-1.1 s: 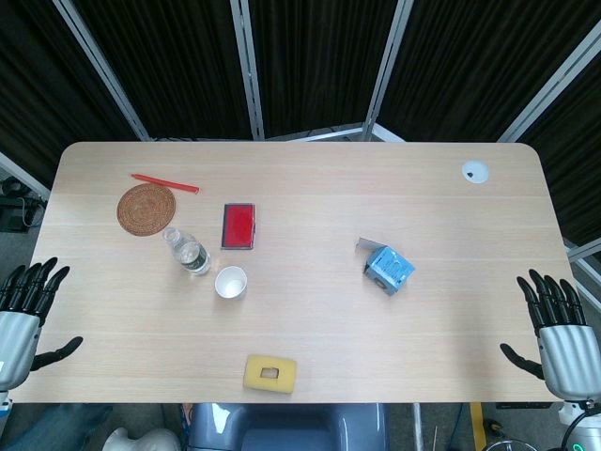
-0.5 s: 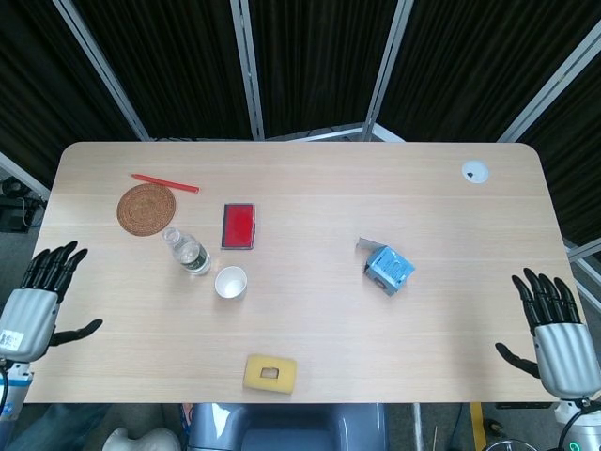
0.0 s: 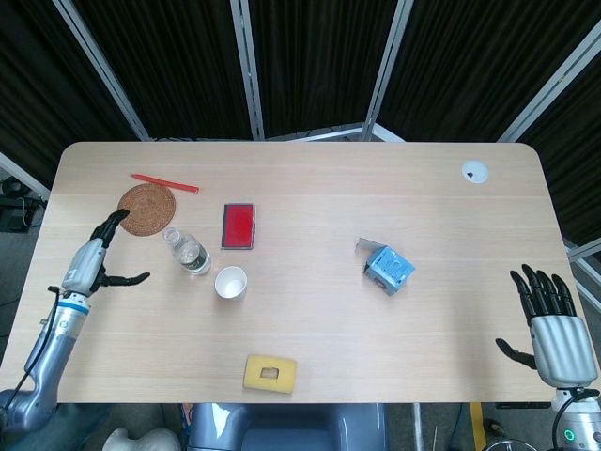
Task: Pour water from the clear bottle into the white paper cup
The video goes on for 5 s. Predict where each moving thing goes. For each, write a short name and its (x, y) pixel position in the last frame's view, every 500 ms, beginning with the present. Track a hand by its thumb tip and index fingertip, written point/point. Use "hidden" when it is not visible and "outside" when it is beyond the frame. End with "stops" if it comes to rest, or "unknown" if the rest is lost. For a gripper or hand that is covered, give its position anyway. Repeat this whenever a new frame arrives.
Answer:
clear plastic bottle: (188, 253) (188, 253) (188, 252) (189, 252) (190, 249) (174, 239) (155, 246) (156, 253) (181, 252) stops
left robot hand: (149, 274)/(129, 211) (181, 267)/(164, 210) (199, 264)/(186, 214) (208, 262)/(202, 221) (206, 254)/(206, 240) (193, 248)/(193, 235) (166, 260)/(169, 239) (158, 271)/(165, 242) (178, 269)/(189, 238) (185, 272)/(198, 241) (182, 272)/(196, 242)
right robot hand: (497, 340)/(511, 272) (503, 336)/(519, 268) (507, 333)/(524, 265) (511, 330)/(530, 263) (512, 330)/(531, 263) (509, 332)/(528, 264) (505, 334)/(524, 266) (503, 335)/(523, 266) (508, 332)/(528, 265) (511, 332)/(533, 263) (512, 331)/(533, 263)

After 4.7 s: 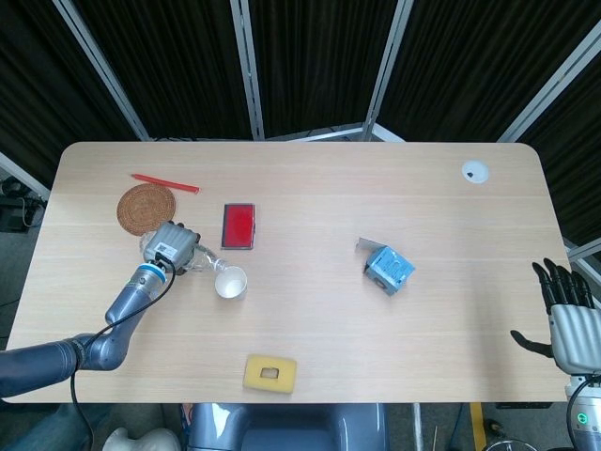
clear plastic bottle: (181, 254) (178, 255) (177, 253) (176, 249) (178, 251) (180, 254) (190, 239) (194, 234) (198, 241) (201, 247) (199, 250)
left robot hand: (184, 272)/(196, 241) (181, 272)/(195, 242) (179, 272)/(196, 242) (177, 269)/(195, 240) (180, 270)/(196, 241) (183, 272)/(197, 241) (202, 252)/(199, 224) (213, 241)/(211, 229) (216, 245)/(215, 235) (219, 253)/(215, 229) (212, 261)/(202, 212)

